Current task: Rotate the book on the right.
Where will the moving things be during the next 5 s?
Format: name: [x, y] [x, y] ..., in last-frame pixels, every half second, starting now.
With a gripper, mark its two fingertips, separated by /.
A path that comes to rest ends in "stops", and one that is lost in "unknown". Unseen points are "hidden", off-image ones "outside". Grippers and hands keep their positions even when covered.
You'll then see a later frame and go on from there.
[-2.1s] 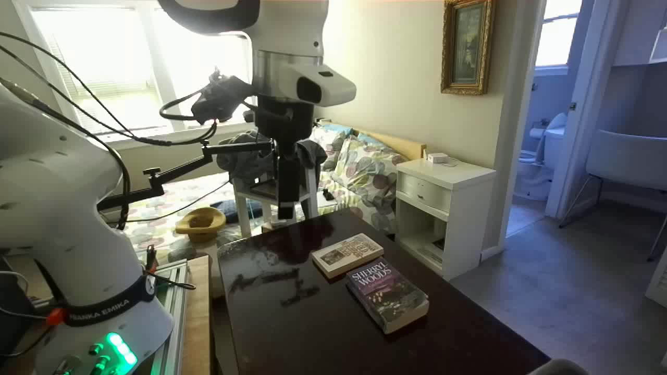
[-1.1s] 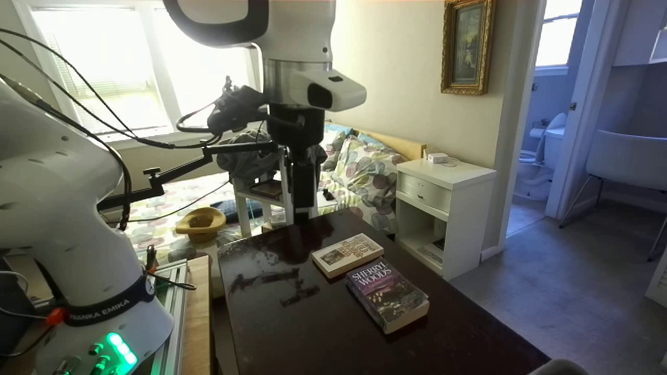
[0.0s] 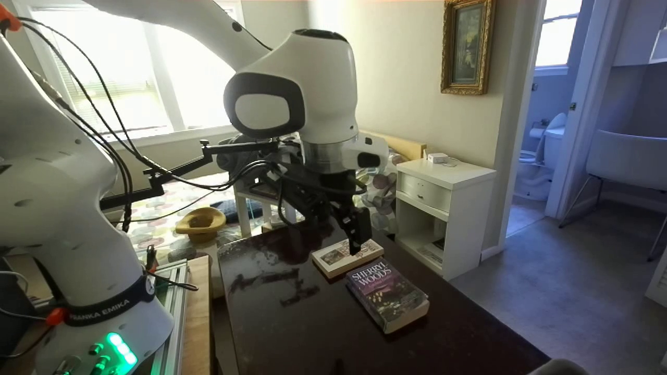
gripper: [355, 253]/[326, 231] [360, 264]/[331, 242] [374, 271]/[344, 251] [375, 277]/[358, 268] [380, 286]/[380, 286] [384, 288]/[384, 288] [387, 292]/[387, 292] [388, 295]/[388, 295] [386, 293]/[386, 293] [384, 290]/[384, 289] [382, 278]/[382, 278]

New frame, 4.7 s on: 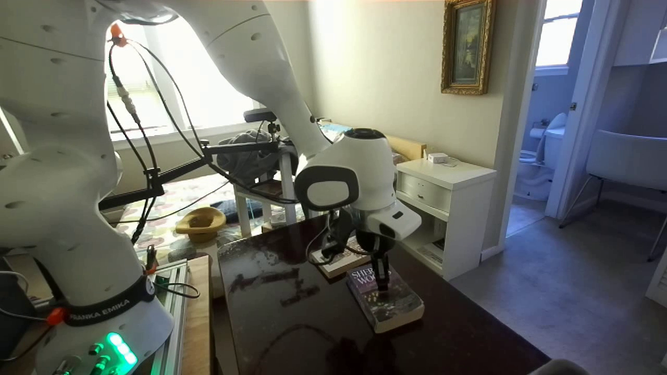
gripper: [384, 289]/[383, 289] [374, 269]/[374, 268] [362, 271]/[361, 271] [362, 282]/[362, 282] [367, 283]/[367, 283] [367, 285]/[367, 285] [363, 281]/[363, 281] [375, 276]/[375, 275] [383, 288]/[382, 288] stops

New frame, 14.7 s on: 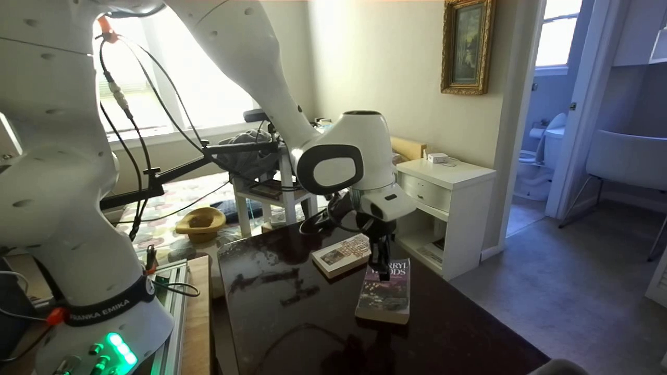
gripper: [386, 280]/[386, 279] [379, 284]/[379, 283] [380, 287]/[380, 287] [380, 288]/[380, 288] [381, 289]/[381, 289] [380, 289]/[380, 289] [375, 282]/[376, 282] [373, 278]/[373, 278] [372, 278]/[373, 278] [374, 277]/[374, 277] [378, 281]/[378, 281]

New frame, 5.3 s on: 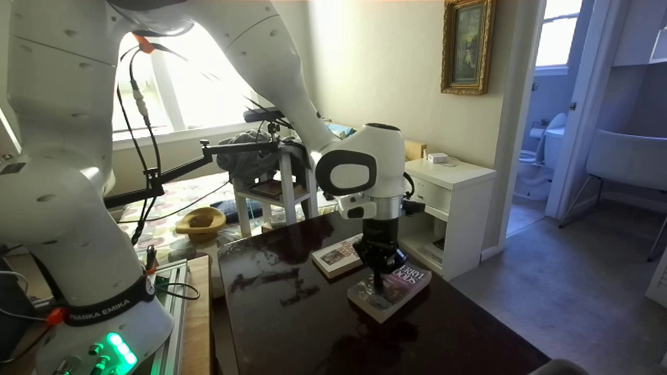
gripper: [379, 284]/[380, 284] [379, 285]/[380, 285] [374, 289]/[374, 289] [369, 291]/[369, 292] [367, 292]/[367, 292] [366, 292]/[366, 292] [370, 287]/[370, 287] [367, 271]/[368, 272] [366, 258]/[366, 258] [373, 236]/[373, 236] [362, 218]/[362, 218]

